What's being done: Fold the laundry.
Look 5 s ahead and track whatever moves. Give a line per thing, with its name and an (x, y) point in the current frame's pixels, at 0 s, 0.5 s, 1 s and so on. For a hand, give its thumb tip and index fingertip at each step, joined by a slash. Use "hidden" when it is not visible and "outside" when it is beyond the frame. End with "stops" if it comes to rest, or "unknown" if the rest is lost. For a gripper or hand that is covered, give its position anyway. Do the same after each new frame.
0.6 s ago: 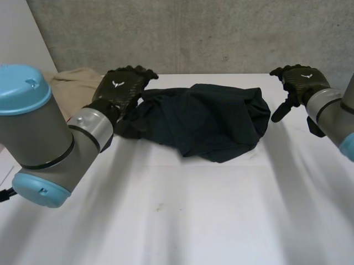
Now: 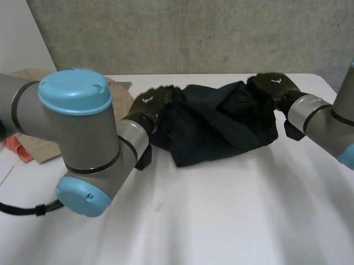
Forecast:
dark navy shorts: (211, 123) (196, 133) (182, 144) (174, 149) (179, 145) (183, 142) (187, 135) (189, 127) (195, 115) (189, 75) (174, 109)
left robot hand: (178, 136)/(183, 97) (161, 131)/(167, 102) (144, 126)/(150, 108) (134, 130)/(140, 118) (133, 147)/(139, 136) (132, 165)/(139, 154) (121, 150)/(127, 136) (103, 112)/(108, 95) (103, 103)/(110, 86) outside (124, 113)/(129, 98)
right robot hand: (257, 110)/(248, 88) (239, 115)/(230, 98) (221, 121)/(213, 107) (213, 130)/(205, 118) (221, 143)/(213, 131) (228, 157)/(221, 145) (244, 144)/(236, 131) (266, 113)/(256, 98) (269, 108)/(258, 91) outside (231, 95)/(223, 79)

